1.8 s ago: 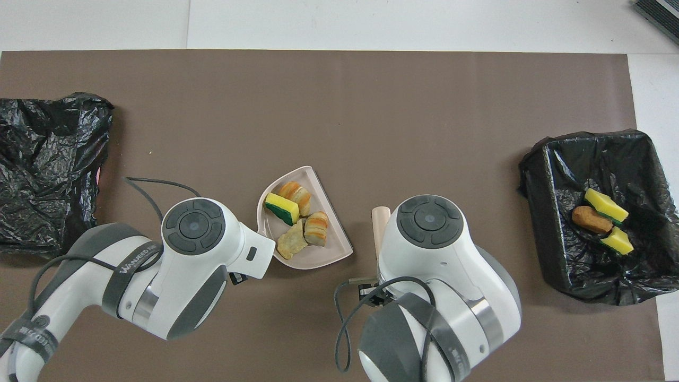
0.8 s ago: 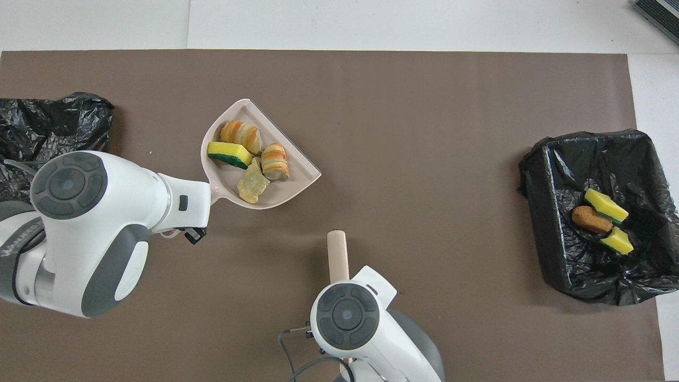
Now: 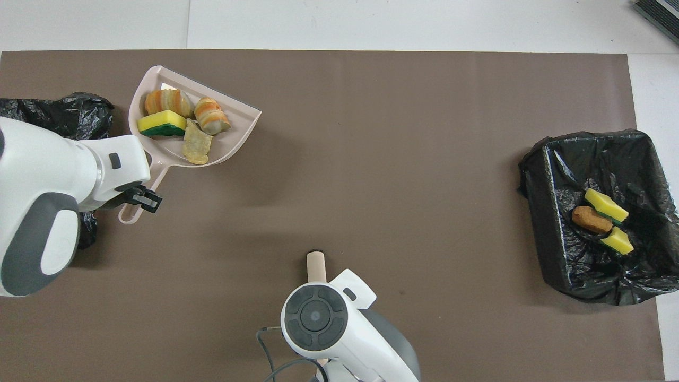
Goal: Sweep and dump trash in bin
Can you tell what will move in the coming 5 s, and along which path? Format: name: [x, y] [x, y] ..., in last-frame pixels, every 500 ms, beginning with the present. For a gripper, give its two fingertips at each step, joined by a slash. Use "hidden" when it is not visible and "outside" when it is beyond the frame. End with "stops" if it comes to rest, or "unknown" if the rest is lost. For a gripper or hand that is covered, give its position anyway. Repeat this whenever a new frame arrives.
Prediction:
beige dustpan: [189, 136] [103, 146] [44, 168] [8, 197] [2, 216] hidden hidden hidden [40, 138] [167, 140] [277, 152]
yellow-green sponge: [162, 124] [84, 139] [19, 163] hidden hidden hidden [7, 171] [7, 171] [7, 171] hidden [7, 171]
orange-striped bread piece: [169, 104] [102, 119] [50, 146] hidden hidden hidden [7, 209] [7, 212] [7, 214] hidden [7, 214]
orange-striped bread piece: [212, 116] [137, 143] [72, 180] hidden hidden [1, 199] [30, 213] [36, 215] [36, 215] hidden [36, 215]
pale yellow food chunk: [196, 143] [110, 166] [37, 197] hidden hidden hidden [36, 169] [36, 169] [36, 169] hidden [36, 169]
robot's left gripper: [159, 197]/[144, 190] [40, 208]/[29, 196] outside outside outside outside outside outside outside [128, 203]/[111, 197] [265, 208]/[250, 204]
robot's right gripper: [346, 330]/[306, 331] [399, 284]/[350, 290] [473, 229]/[423, 243] [536, 201]/[485, 216] [610, 179]/[556, 183] [678, 174]/[619, 172] outside/[627, 190] outside/[636, 189] outside/[622, 189] stops

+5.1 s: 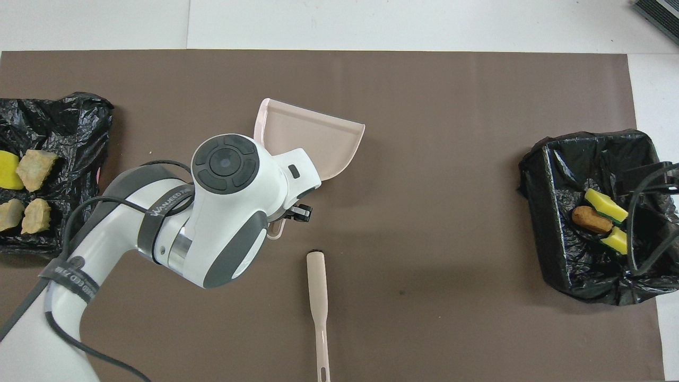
beige dustpan: [307, 156] [315, 160] [334, 169] stops
robot's left gripper: [286, 211]/[272, 207] [310, 212]/[297, 209] [331, 221]/[318, 219] [335, 219]/[314, 217] [300, 196]/[258, 197] [193, 194]/[143, 191] [122, 208]/[66, 204] [55, 219]/outside [51, 222]/outside [52, 225]/outside [64, 197]/[4, 195]

